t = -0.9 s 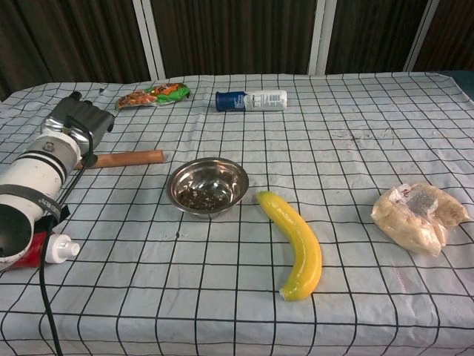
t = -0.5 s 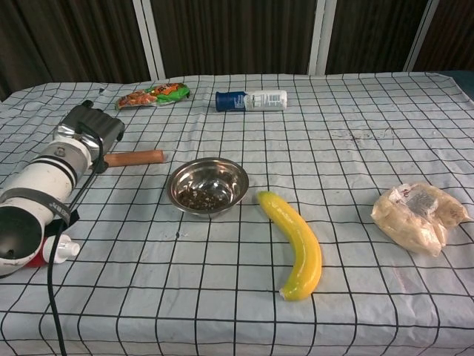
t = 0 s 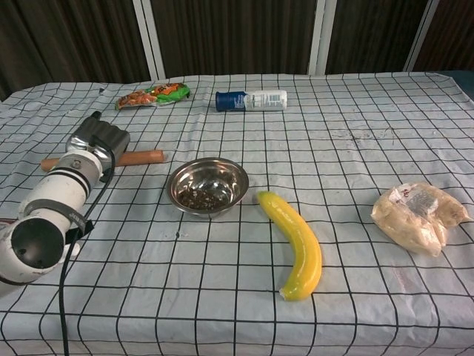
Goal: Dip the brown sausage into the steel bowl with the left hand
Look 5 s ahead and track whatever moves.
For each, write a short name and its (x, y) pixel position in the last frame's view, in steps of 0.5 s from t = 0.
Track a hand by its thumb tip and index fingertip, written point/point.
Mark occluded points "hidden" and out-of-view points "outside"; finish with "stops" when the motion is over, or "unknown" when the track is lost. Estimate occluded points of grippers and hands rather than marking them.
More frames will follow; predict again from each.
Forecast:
brown sausage-like stick: (102, 160) (107, 162) (124, 134) (101, 117) (83, 107) (78, 108) (84, 106) (87, 105) (86, 109) (91, 104) (109, 84)
left robot hand: (115, 161)/(123, 151) (124, 169)/(132, 154) (140, 137)/(141, 116) (113, 115)/(109, 102) (93, 102)/(89, 93) (97, 99)/(91, 85) (101, 85)/(99, 82) (106, 79)/(108, 79) (108, 77)/(113, 74) (106, 68)/(111, 67) (121, 45)/(126, 43)

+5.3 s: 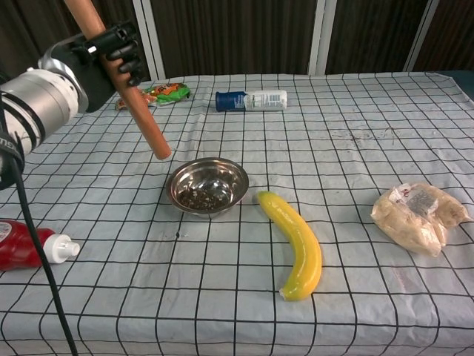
brown sausage-like stick: (119, 72) (159, 87) (193, 131) (193, 117) (196, 122) (182, 95) (121, 80) (84, 112) (95, 161) (118, 174) (123, 175)
steel bowl: (207, 187) (207, 187) (207, 187) (211, 188) (214, 188) (219, 189) stops
left robot hand: (130, 32)/(135, 29) (176, 59)/(181, 49) (213, 108)/(218, 96) (214, 94)/(218, 83) (216, 103)/(221, 90) (202, 76)/(207, 61) (153, 74)/(148, 57) (126, 127)/(114, 104) (137, 173)/(138, 149) (141, 191)/(154, 153) (64, 188)/(94, 115)

